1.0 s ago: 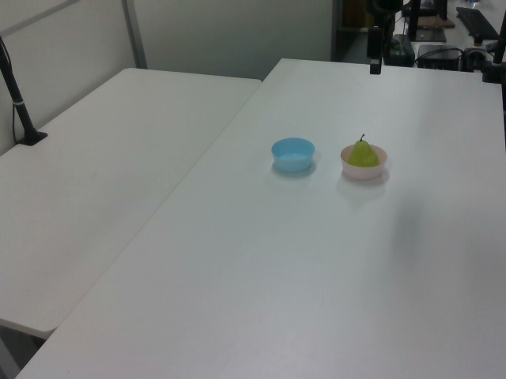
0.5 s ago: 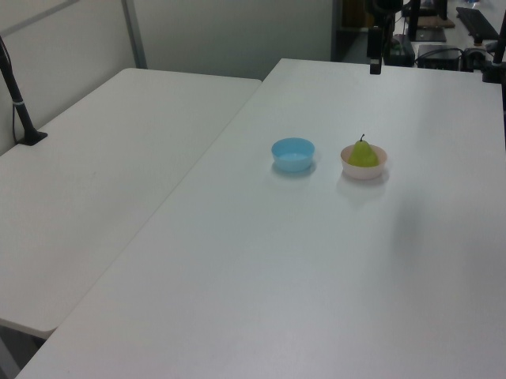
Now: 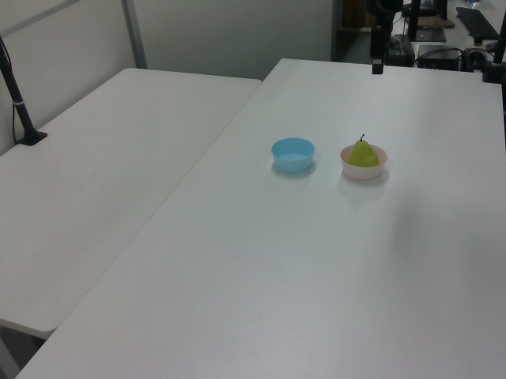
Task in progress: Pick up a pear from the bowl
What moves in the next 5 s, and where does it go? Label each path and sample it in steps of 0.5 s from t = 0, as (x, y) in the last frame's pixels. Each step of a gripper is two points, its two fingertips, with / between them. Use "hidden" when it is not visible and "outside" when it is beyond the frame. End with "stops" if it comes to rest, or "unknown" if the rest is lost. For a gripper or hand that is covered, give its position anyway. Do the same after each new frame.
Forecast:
green pear: (363, 156) (363, 156) (363, 156) (363, 156) (363, 156) (363, 156) (363, 155) (365, 140) (374, 116) (380, 111) (380, 119)
gripper: (383, 56)/(377, 73) (383, 61)/(383, 77) (378, 100)/(378, 116) (368, 134)/(366, 150) (366, 141)/(365, 157) (365, 150)/(365, 165) (363, 153)/(363, 166) (367, 137)/(366, 149) (375, 111)/(373, 122) (383, 107)/(380, 118) (383, 110)/(379, 123)

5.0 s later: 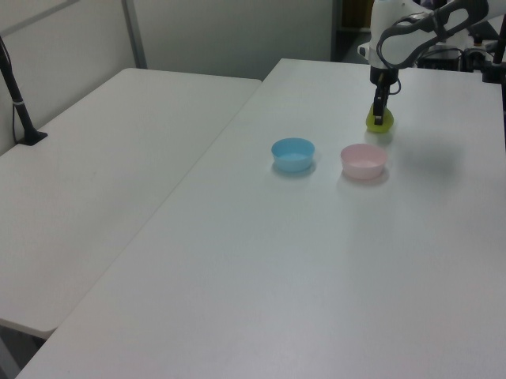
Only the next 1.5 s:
gripper: (383, 111)/(379, 124) (377, 95)/(371, 112) (352, 91)/(343, 110) (369, 73)/(359, 92)

